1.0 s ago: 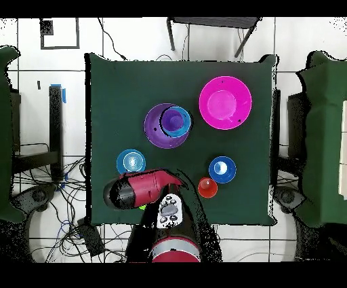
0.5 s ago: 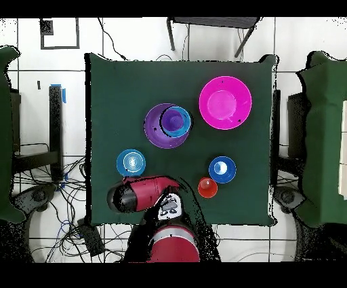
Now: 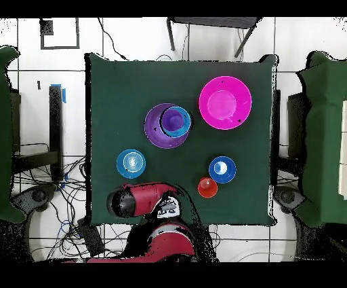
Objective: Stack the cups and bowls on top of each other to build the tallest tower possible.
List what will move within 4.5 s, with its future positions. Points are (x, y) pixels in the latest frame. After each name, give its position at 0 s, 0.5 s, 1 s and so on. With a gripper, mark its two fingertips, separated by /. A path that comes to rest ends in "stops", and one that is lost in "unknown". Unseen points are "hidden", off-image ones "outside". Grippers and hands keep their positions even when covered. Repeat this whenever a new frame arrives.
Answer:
green cup: hidden (149, 196) (149, 196) (149, 196) (155, 201) hidden hidden (149, 182) hidden hidden
gripper: (134, 193)/(143, 196) (133, 194)/(142, 196) (136, 197)/(140, 198) (142, 195)/(142, 195) (147, 188)/(147, 188) (144, 179)/(144, 179) (135, 178)/(135, 178) (126, 164)/(126, 164) (124, 139)/(124, 139) (123, 124)/(123, 124)

